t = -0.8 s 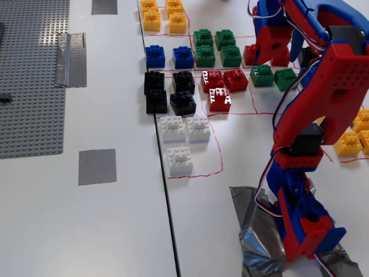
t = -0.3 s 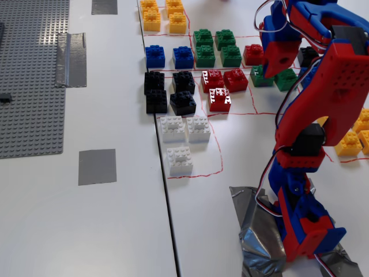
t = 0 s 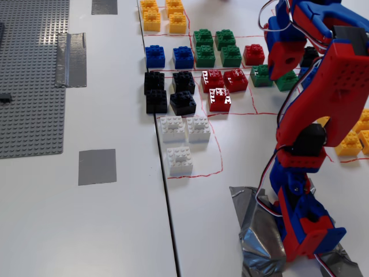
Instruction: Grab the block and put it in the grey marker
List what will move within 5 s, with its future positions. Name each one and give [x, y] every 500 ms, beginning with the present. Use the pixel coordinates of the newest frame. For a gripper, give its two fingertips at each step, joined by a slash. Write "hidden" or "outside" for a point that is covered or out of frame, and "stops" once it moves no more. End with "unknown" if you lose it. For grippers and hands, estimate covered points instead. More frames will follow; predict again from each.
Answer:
left gripper (red and blue): [272, 72]/[271, 80] [312, 62]/[318, 83] outside outside outside outside outside outside outside outside outside
right gripper (blue): [280, 38]/[291, 58] [270, 29]/[271, 39] [235, 9]/[235, 20] outside outside outside outside outside outside outside outside

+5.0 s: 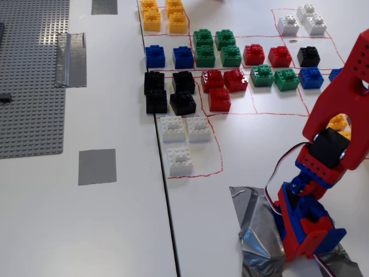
yellow block: hidden [359, 78] [303, 47] [238, 71] [173, 95] [118, 119] [99, 147] [94, 158] [99, 162] stops
left gripper (red and blue): outside [348, 72]/[359, 91] [291, 40]/[306, 62] [225, 64]/[243, 85] [160, 88]/[180, 108] [104, 113]/[127, 131] [85, 140]/[108, 156] [78, 152]/[104, 167] [72, 149]/[112, 168] [75, 131]/[111, 148] [109, 108]/[127, 117]
right gripper (blue): outside outside outside outside outside outside outside [285, 10]/[296, 25] [281, 22]/[298, 43] [277, 29]/[293, 50] [276, 37]/[290, 57]

